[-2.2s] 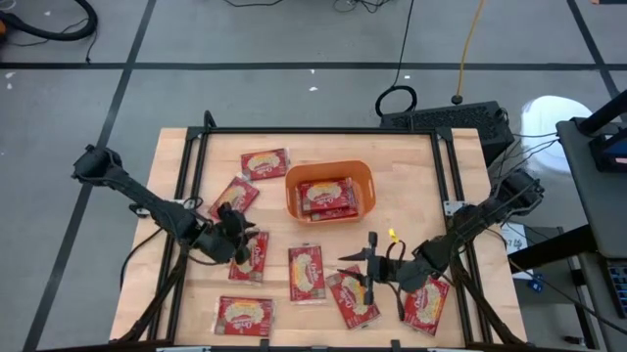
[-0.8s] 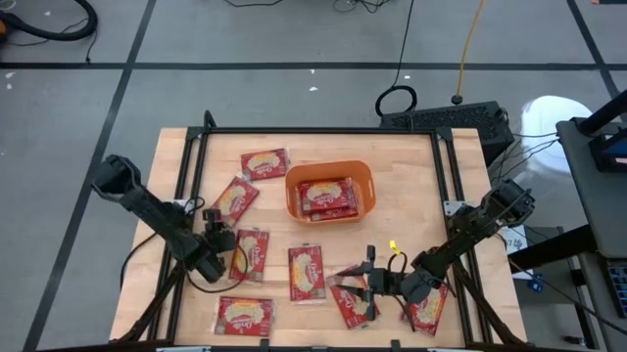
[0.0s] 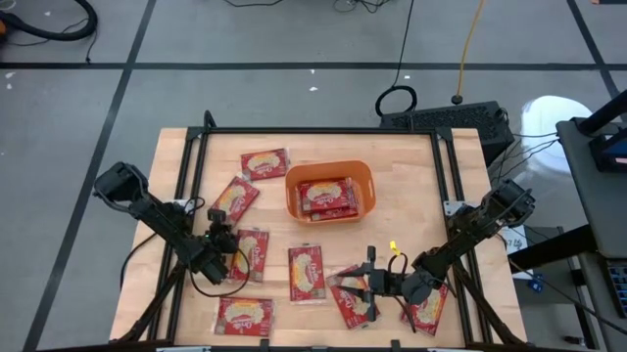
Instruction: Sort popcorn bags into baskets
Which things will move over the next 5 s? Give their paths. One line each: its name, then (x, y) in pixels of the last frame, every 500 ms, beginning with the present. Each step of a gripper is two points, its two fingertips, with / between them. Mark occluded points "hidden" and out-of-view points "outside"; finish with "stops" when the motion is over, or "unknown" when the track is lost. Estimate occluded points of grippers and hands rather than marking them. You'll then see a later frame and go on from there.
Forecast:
red popcorn bag: (233, 200) (237, 203) (245, 214) (252, 234) (259, 245) (260, 249) (261, 252) (267, 254) (281, 247) (296, 226) (311, 204)
robot's left gripper: (230, 225)/(230, 227) (238, 224)/(238, 224) (244, 231)/(244, 231) (248, 252)/(248, 252) (257, 266)/(257, 266) (261, 269)/(261, 269) (264, 269)/(264, 271) (259, 262)/(260, 276) (245, 246)/(248, 256) stops
robot's right gripper: (337, 286)/(337, 276) (313, 282)/(315, 272) (276, 274)/(278, 265) (271, 267)/(273, 252) (268, 261)/(267, 246) (269, 256)/(268, 247) (269, 253)/(269, 251) (273, 257)/(273, 255) (288, 249)/(288, 247) (312, 207)/(313, 205) (318, 192)/(319, 190)

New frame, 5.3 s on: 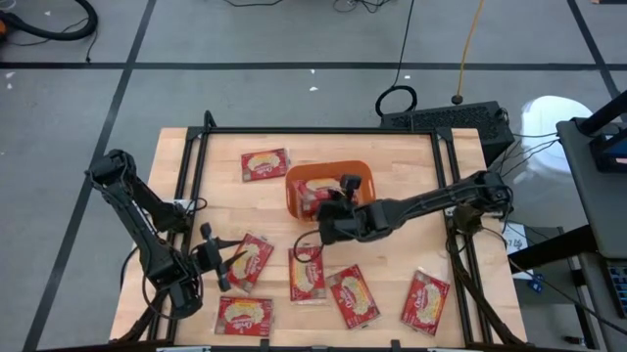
red popcorn bag: (249, 261) (249, 261) (249, 261) (249, 261) (249, 261) (249, 261) (249, 261) (249, 261) (252, 261) (261, 257) (264, 254)
robot's left gripper: (245, 241)/(248, 250) (247, 238)/(250, 247) (248, 241)/(251, 250) (248, 241)/(251, 250) (248, 251)/(250, 261) (238, 273)/(237, 283) (224, 269)/(225, 281) (221, 268)/(223, 283) (225, 270)/(225, 271) (234, 261)/(234, 262) (240, 256)/(240, 256)
robot's right gripper: (328, 191)/(328, 189) (330, 191)/(331, 189) (328, 195)/(329, 191) (324, 202)/(325, 195) (305, 225)/(307, 219) (306, 277)/(307, 270) (315, 286)/(315, 279) (315, 286)/(315, 279) (314, 287)/(314, 279) (307, 285)/(308, 278) (281, 285)/(281, 278)

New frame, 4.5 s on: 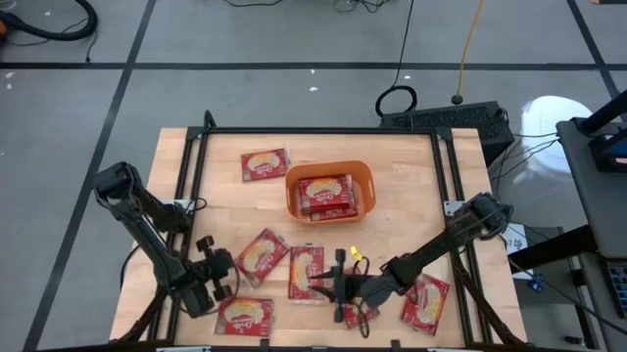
red popcorn bag: (261, 257) (264, 254) (265, 253) (266, 253) (267, 252) (269, 256) (271, 260) (275, 261) (276, 264) (281, 273) (292, 287)
robot's left gripper: (234, 261)/(234, 262) (240, 256)/(240, 256) (244, 259)/(244, 259) (246, 261)/(246, 261) (247, 262)/(247, 262) (244, 266)/(245, 272) (259, 260)/(259, 284) (276, 256)/(276, 271) (276, 264)/(276, 265) (270, 273)/(270, 276) (286, 290)/(285, 294)
robot's right gripper: (307, 285)/(308, 278) (281, 285)/(281, 278) (278, 281)/(279, 268) (275, 276)/(275, 263) (276, 261)/(277, 254) (274, 263)/(274, 262) (279, 262)/(279, 261) (279, 263)/(280, 262) (287, 260)/(288, 255) (324, 274)/(326, 261) (322, 287)/(324, 270)

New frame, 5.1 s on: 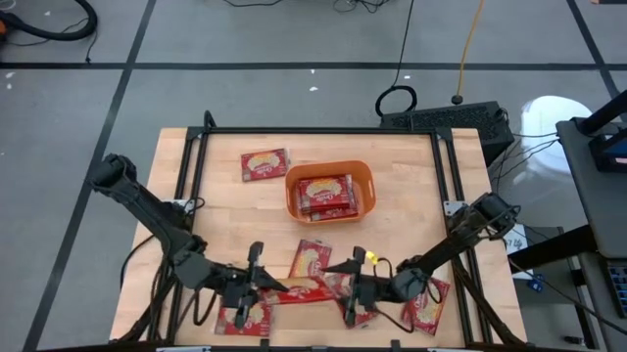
red popcorn bag: (296, 290) (305, 297) (304, 283) (302, 269) (302, 261) (300, 256) (303, 251) (310, 231) (321, 207) (328, 197) (328, 200)
robot's left gripper: (289, 293)/(288, 297) (293, 301)/(292, 305) (284, 272)/(284, 288) (287, 259)/(287, 279) (304, 251)/(303, 267) (304, 249)/(303, 260) (307, 245)/(306, 249) (311, 237)/(311, 240) (329, 186)/(330, 189) stops
robot's right gripper: (318, 289)/(321, 271) (317, 289)/(318, 284) (323, 280)/(324, 278) (325, 269)/(325, 268) (323, 264)/(323, 263) (321, 258)/(321, 257) (323, 250)/(324, 248) (353, 258)/(359, 245) (376, 268)/(383, 255) (370, 278)/(375, 265) (369, 277)/(374, 264)

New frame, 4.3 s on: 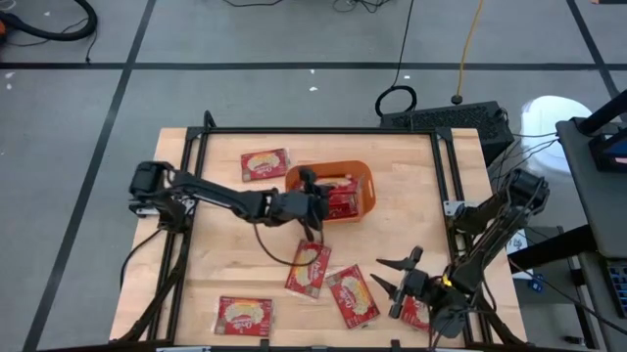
robot's left gripper: (334, 187)/(335, 190) (331, 192)/(332, 195) (330, 189)/(330, 192) (329, 187)/(330, 192) (331, 191)/(331, 201) (332, 189)/(334, 200) (321, 196)/(323, 208) (280, 234)/(280, 241) (275, 243)/(275, 249) (278, 240)/(279, 246) (276, 247)/(277, 253)
robot's right gripper: (372, 274)/(378, 261) (370, 278)/(375, 265) (369, 277)/(374, 264) (369, 277)/(374, 264) (369, 277)/(374, 264) (369, 277)/(374, 264) (368, 280)/(373, 267) (365, 271)/(370, 259) (324, 209)/(327, 198) (333, 196)/(334, 186) (332, 205)/(333, 198)

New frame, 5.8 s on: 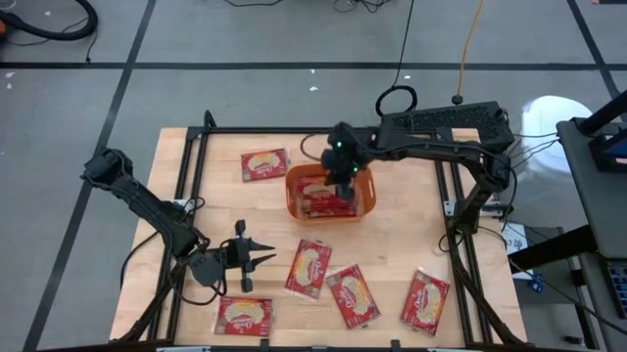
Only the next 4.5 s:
robot's left gripper: (276, 249)/(276, 255) (276, 250)/(277, 256) (276, 254)/(277, 260) (276, 255)/(277, 261) (274, 261)/(274, 267) (273, 264)/(273, 270) (273, 286)/(272, 292) (289, 283)/(288, 300) (288, 280)/(288, 295) (287, 277)/(287, 286)
robot's right gripper: (324, 183)/(324, 183) (325, 179)/(325, 179) (320, 174)/(320, 167) (319, 177)/(319, 171) (307, 203)/(308, 197) (308, 273)/(308, 265) (330, 292)/(331, 284) stops

